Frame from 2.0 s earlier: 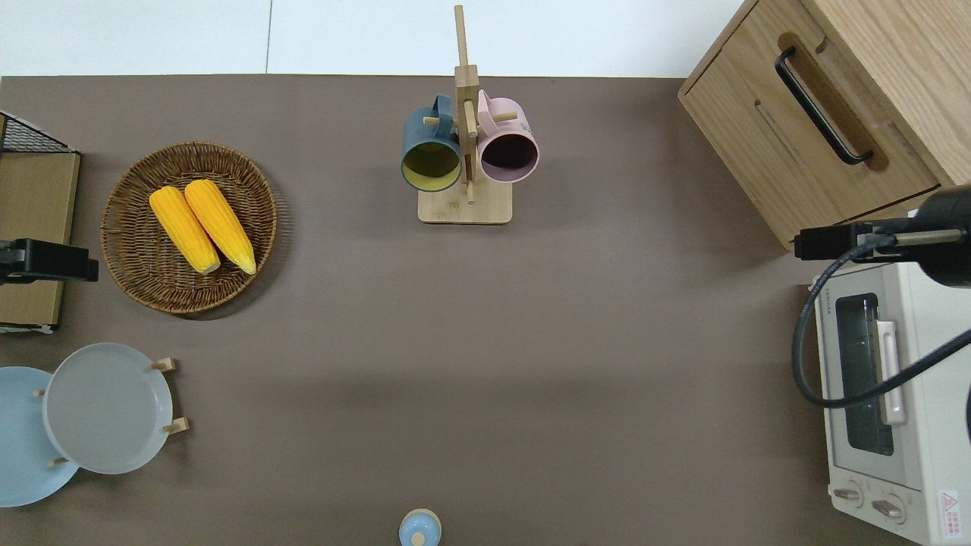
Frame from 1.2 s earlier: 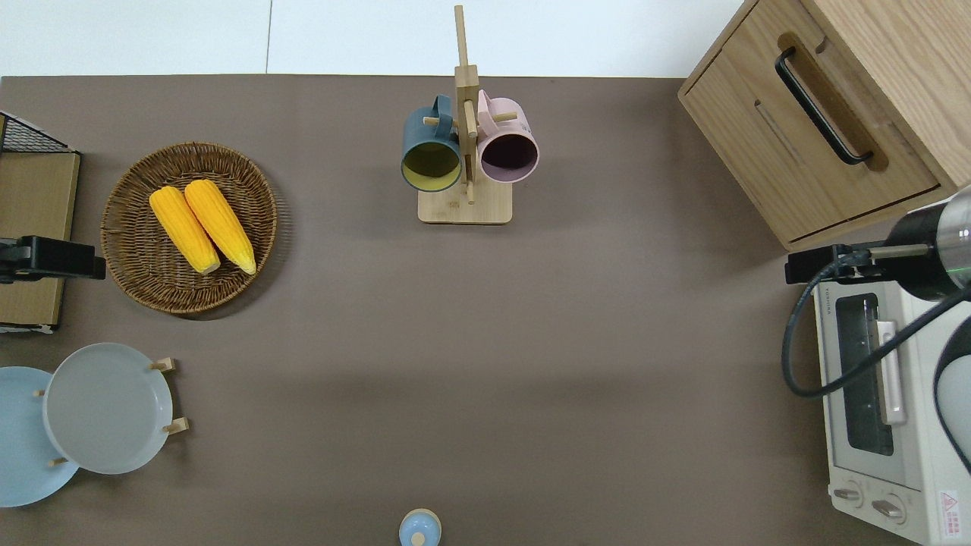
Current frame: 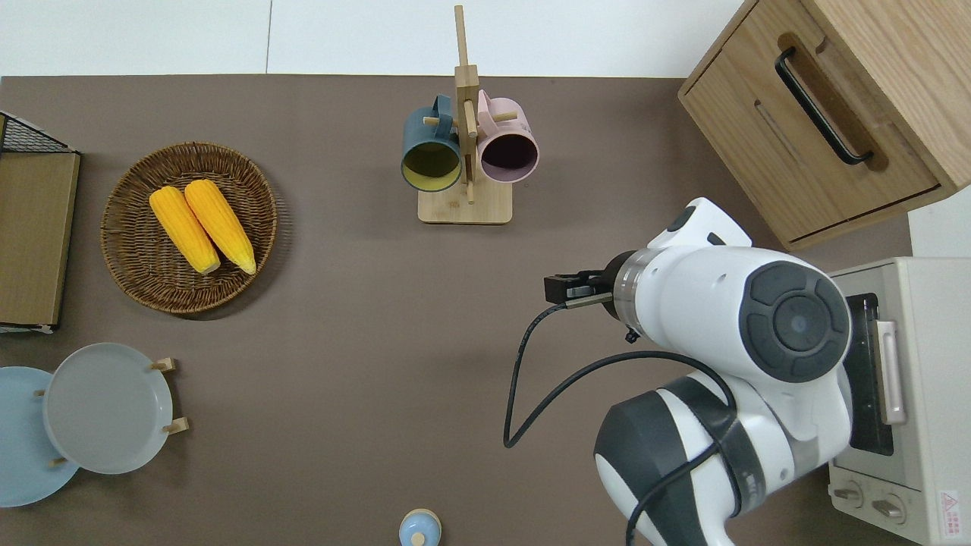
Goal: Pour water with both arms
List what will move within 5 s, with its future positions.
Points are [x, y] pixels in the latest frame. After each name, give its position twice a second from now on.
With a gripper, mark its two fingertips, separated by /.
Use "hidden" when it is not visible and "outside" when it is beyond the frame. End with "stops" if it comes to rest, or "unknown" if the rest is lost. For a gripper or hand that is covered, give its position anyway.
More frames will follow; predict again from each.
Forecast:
pink mug: [507, 140] [507, 140] [507, 140] [507, 140] [507, 139] [507, 137] [507, 136] [509, 133] [514, 130] [528, 126] [551, 121]
right gripper: [630, 273]/[645, 296] [625, 269]/[641, 291] [590, 242]/[603, 265] [551, 215]/[563, 236] [523, 187]/[534, 208] [521, 162]/[535, 179] [522, 152]/[536, 164] [526, 150]/[538, 160] [531, 148]/[543, 157] [547, 145]/[559, 154] [570, 140]/[583, 149]

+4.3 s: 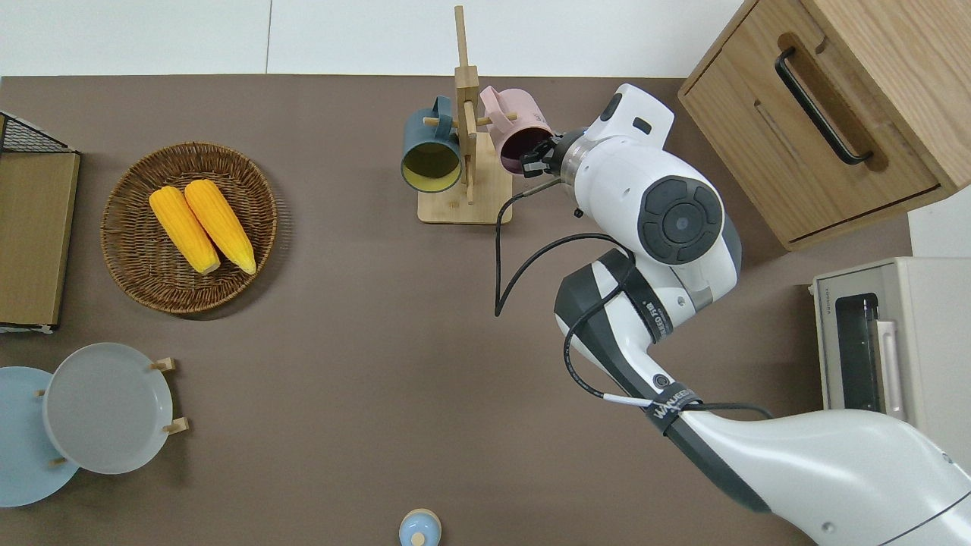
pink mug: [517, 129] [541, 124] [564, 119] [586, 114] [618, 170] [621, 244] [523, 316] [436, 346] [368, 360] [362, 354] [357, 347]
clear glass water cup: hidden hidden hidden hidden hidden hidden [5, 265] [53, 290] [117, 321] [165, 344] [212, 366]
left gripper: outside outside outside outside outside outside outside outside [128, 300]/[94, 336] [175, 323]/[143, 357] [223, 346]/[192, 377]
right gripper: [536, 147]/[548, 156] [559, 142]/[572, 151] [583, 137]/[595, 146] [605, 132]/[617, 141] [636, 183]/[649, 191] [639, 253]/[653, 259] [536, 317]/[550, 317] [447, 345]/[460, 342] [378, 358]/[391, 353] [371, 344]/[384, 340] [363, 331]/[378, 327]

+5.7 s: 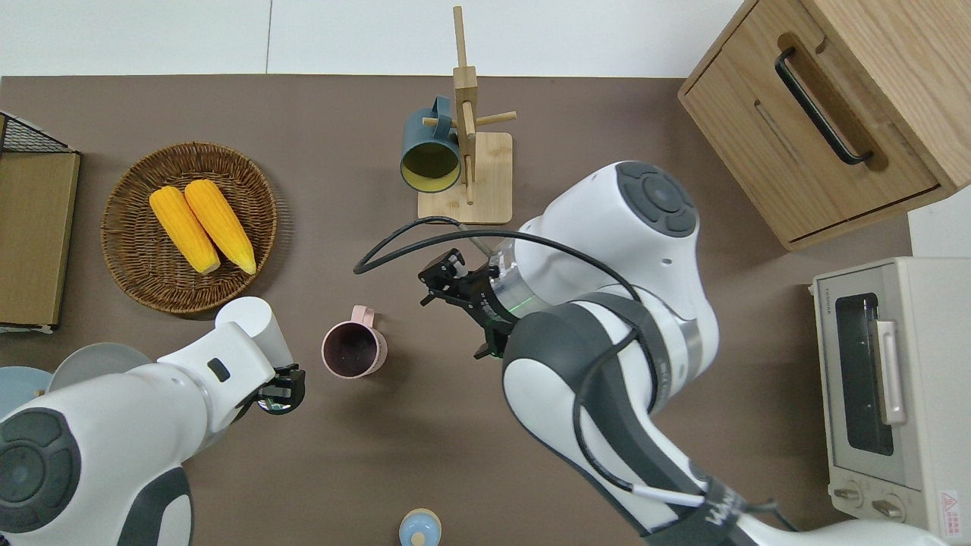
clear glass water cup: [279, 390] [313, 415] [320, 426] [319, 433] [318, 436] [316, 439] [316, 439] [316, 436] [317, 435] [317, 432] [315, 424]
left gripper: [294, 375]/[256, 394] [330, 403]/[291, 416] [338, 417]/[298, 425] [338, 426]/[298, 429] [338, 430]/[297, 431] [337, 434]/[296, 433] [337, 434]/[296, 433] [337, 430]/[296, 431] [337, 428]/[296, 430] [336, 424]/[295, 428] [333, 415]/[293, 422]
right gripper: [432, 288]/[476, 353] [545, 291]/[604, 338] [616, 275]/[679, 313] [771, 263]/[813, 292] [850, 267]/[883, 291] outside outside outside outside outside outside

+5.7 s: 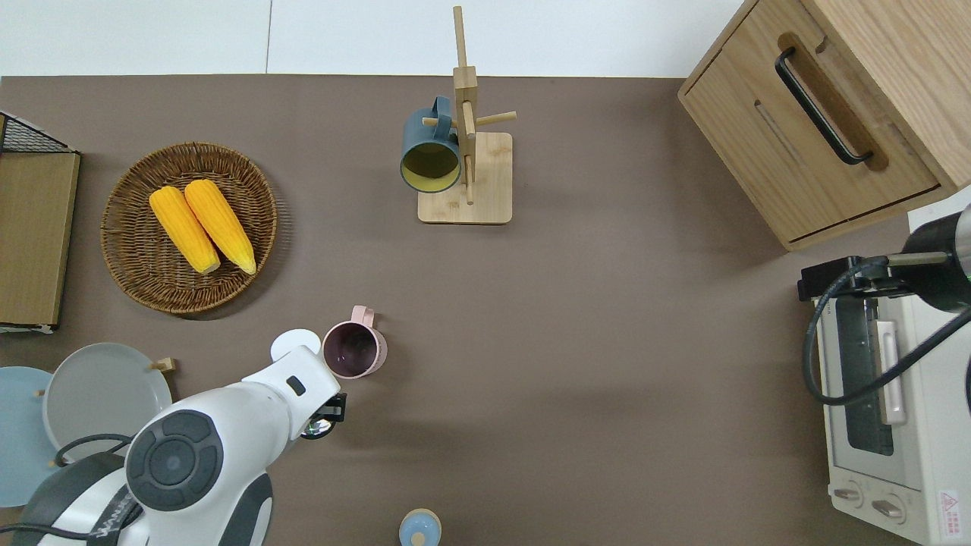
clear glass water cup: [313, 414] [271, 395] [171, 331] [152, 324] [103, 310] [47, 298] [18, 296] hidden hidden hidden hidden
left gripper: [329, 402]/[290, 414] [286, 381]/[248, 400] [182, 311]/[152, 343] [163, 303]/[131, 337] [115, 288]/[81, 324] [58, 274]/[25, 311] [27, 270]/[0, 308] outside outside outside outside

